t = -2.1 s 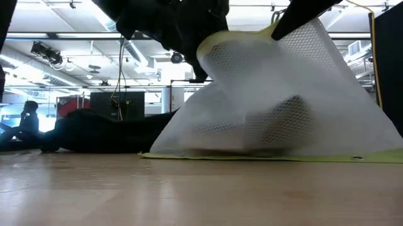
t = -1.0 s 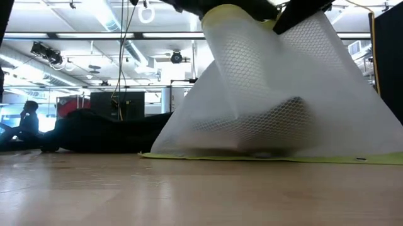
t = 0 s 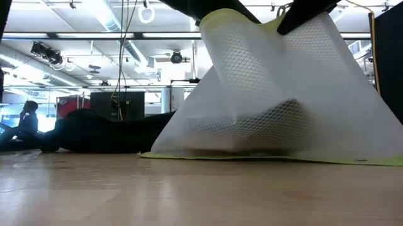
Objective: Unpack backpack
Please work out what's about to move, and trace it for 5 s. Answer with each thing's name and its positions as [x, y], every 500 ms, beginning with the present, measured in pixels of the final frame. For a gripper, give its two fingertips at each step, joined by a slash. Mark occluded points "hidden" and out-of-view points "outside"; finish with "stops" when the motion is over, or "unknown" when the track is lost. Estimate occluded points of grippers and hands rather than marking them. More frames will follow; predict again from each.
white mesh pouch with green trim: [276, 102] [274, 97] [271, 95] [262, 94] [237, 95] [217, 91] [209, 92] [230, 99] [230, 99] [229, 99] [226, 99]
robot's left gripper: [257, 31]/[263, 29] [269, 34]/[275, 32] [272, 30]/[279, 26] [269, 32]/[272, 31] [270, 25]/[270, 25] [269, 2]/[269, 2] outside outside [241, 10]/[243, 10] [249, 22]/[248, 21] outside
robot's right gripper: [280, 32]/[280, 32] [268, 23]/[268, 23] [262, 21]/[262, 21] [258, 19]/[258, 19] [273, 24]/[273, 24] [282, 19]/[281, 21] [270, 8]/[270, 8] [270, 7]/[270, 7] [269, 7]/[269, 7] [266, 3]/[266, 3] [263, 5]/[263, 5]

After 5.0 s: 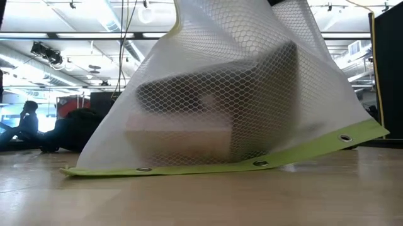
white mesh pouch with green trim: [226, 99] [225, 99] [226, 99] [228, 99] [229, 100] [230, 101] [230, 101] [237, 98] [253, 95] [258, 96] [260, 100]
robot's left gripper: outside outside outside outside outside [222, 32]/[220, 29] [245, 16]/[243, 8] [255, 38]/[255, 30] [267, 29]/[268, 24] [224, 36]/[224, 36] [147, 28]/[147, 28]
robot's right gripper: [263, 5]/[263, 5] [263, 5]/[263, 5] [262, 5]/[262, 5] [266, 9]/[266, 9] [270, 13]/[270, 13] [268, 12]/[268, 12] [266, 10]/[266, 10] [261, 3]/[261, 3] [261, 2]/[261, 2] outside outside

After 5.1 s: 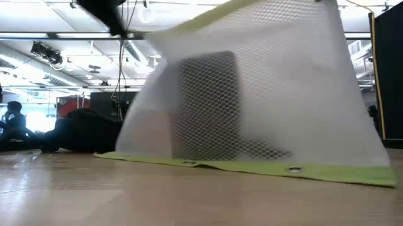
white mesh pouch with green trim: [261, 100] [188, 111] [130, 131] [194, 154] [200, 157] [209, 159] [213, 159] [213, 160] [214, 160] [216, 160] [220, 161]
black backpack: [144, 129] [144, 129] [144, 129] [144, 129] [144, 129] [144, 129] [144, 129] [145, 128] [150, 126] [151, 120] [149, 110]
robot's left gripper: [130, 36]/[130, 36] [90, 52]/[90, 52] [141, 10]/[141, 10] [158, 65]/[158, 65] [190, 67]/[190, 67] [205, 27]/[202, 21] [190, 30]/[195, 26] [194, 94]/[201, 96] [221, 104]/[231, 105] [220, 134]/[227, 139] [203, 94]/[203, 94]
robot's right gripper: outside [320, 3]/[320, 3] outside [241, 39]/[241, 39] [232, 35]/[232, 35] [240, 54]/[240, 54] [237, 57]/[237, 57] [229, 94]/[229, 94] [232, 97]/[232, 97] [240, 104]/[240, 104] [250, 108]/[250, 108]

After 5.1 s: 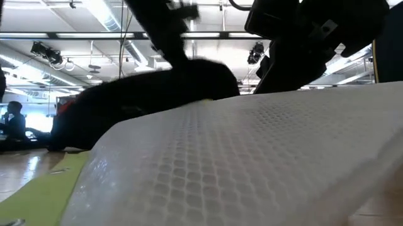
white mesh pouch with green trim: [220, 161] [217, 157] [213, 157] [213, 157] [173, 159] [115, 130] [90, 81] [112, 45] [220, 13] hidden hidden
black backpack: [149, 108] [120, 81] [110, 78] [108, 78] [109, 78] [109, 77] [106, 75] [106, 73] [136, 73] [165, 67] [161, 69]
robot's left gripper: [192, 74]/[192, 74] [124, 0]/[124, 0] [93, 5]/[93, 5] [87, 19]/[87, 19] [86, 13]/[86, 13] [86, 9]/[86, 9] [88, 8]/[88, 8] [89, 8]/[89, 8] outside outside outside
robot's right gripper: [250, 109]/[250, 109] [236, 83]/[236, 83] [275, 2]/[275, 3] outside [265, 152]/[229, 83] [171, 123]/[152, 79] [138, 73]/[138, 72] outside outside outside outside

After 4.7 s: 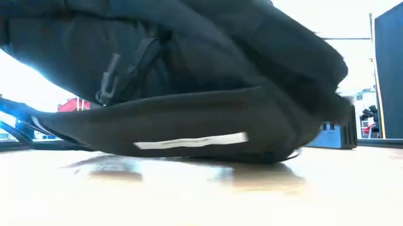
white mesh pouch with green trim: hidden hidden [175, 22] [196, 28] [296, 85] [301, 121] [257, 144] [211, 160] stops
black backpack: [170, 69] [148, 71] [104, 78] [104, 85] [98, 87] stops
robot's right gripper: outside outside outside outside outside [255, 26]/[246, 34] [289, 120]/[283, 121] [192, 96]/[192, 96] [206, 37]/[206, 37] [258, 28]/[256, 29] [333, 59]/[317, 65]

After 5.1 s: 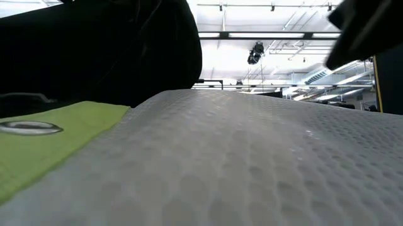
white mesh pouch with green trim: [211, 161] [211, 161] [220, 146] [211, 154] [211, 156] [220, 155] [230, 154] [230, 155] [229, 153] [218, 144] [192, 135]
robot's right gripper: [356, 57]/[333, 66] outside/[372, 135] [314, 141]/[290, 107] [266, 65]/[261, 57] outside/[332, 49] outside/[330, 54] [362, 112]/[338, 106] [339, 45]/[321, 62] [356, 109]/[347, 128] [315, 114]/[303, 160] [227, 19]/[214, 77]

